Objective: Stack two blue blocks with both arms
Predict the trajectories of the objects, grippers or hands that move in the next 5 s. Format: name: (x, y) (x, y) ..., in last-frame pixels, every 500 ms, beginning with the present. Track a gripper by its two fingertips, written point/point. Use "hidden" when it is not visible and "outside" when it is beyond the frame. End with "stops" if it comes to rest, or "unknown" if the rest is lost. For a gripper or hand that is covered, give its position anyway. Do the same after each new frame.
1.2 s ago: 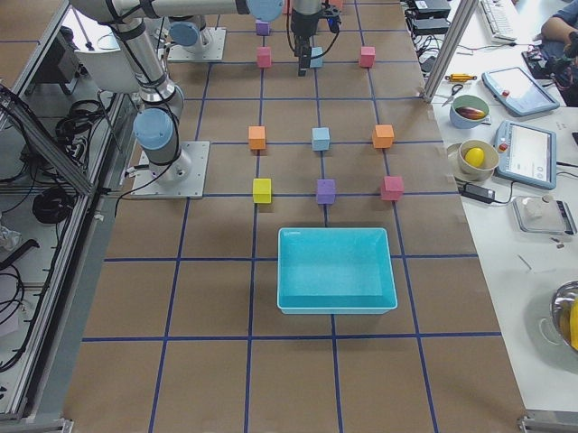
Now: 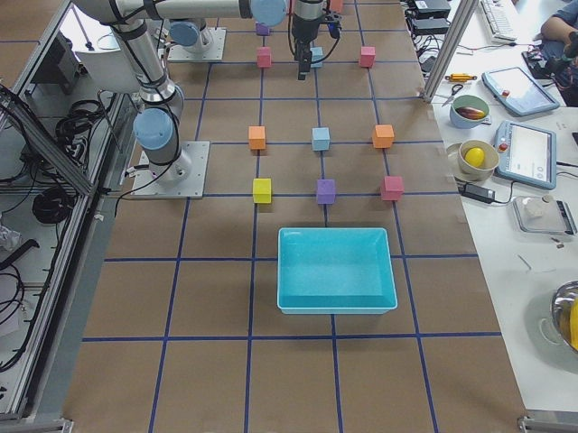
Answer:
light blue block: (321, 139) (321, 139) (321, 139) (321, 139) (325, 131) (330, 119) (331, 101) (329, 91) (324, 92) stops
left gripper: (302, 80)/(302, 71) (310, 102)/(310, 92) (319, 124)/(319, 113) (323, 143)/(323, 131) (324, 137)/(324, 125) (329, 124)/(329, 113) (331, 107)/(331, 96) (328, 96)/(328, 86) (324, 97)/(324, 87) stops
right gripper: outside outside outside outside (312, 25)/(312, 17) (316, 38)/(316, 30) (316, 52)/(316, 43) (315, 60)/(315, 52) (316, 58)/(316, 50) (319, 52)/(319, 44) (325, 48)/(325, 40)

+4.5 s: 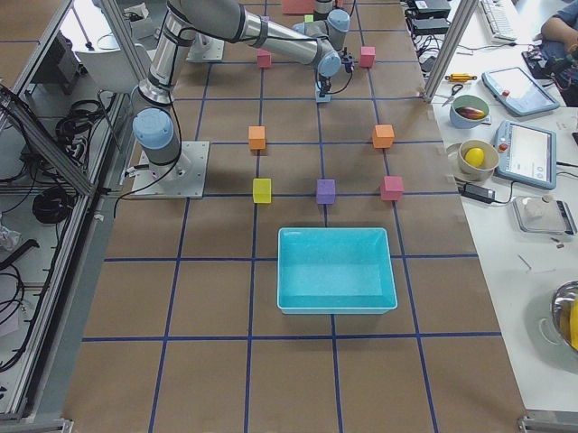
left gripper: (322, 97)/(322, 88) (322, 97)/(322, 86) (322, 96)/(322, 84) (321, 94)/(321, 83) (318, 91)/(318, 80) (312, 86)/(312, 76) (310, 82)/(310, 73) (308, 80)/(308, 71) stops
right gripper: (319, 51)/(319, 43) (325, 48)/(325, 40) (326, 60)/(326, 52) (325, 74)/(325, 65) (325, 84)/(325, 75) (325, 88)/(324, 76) outside outside outside outside outside

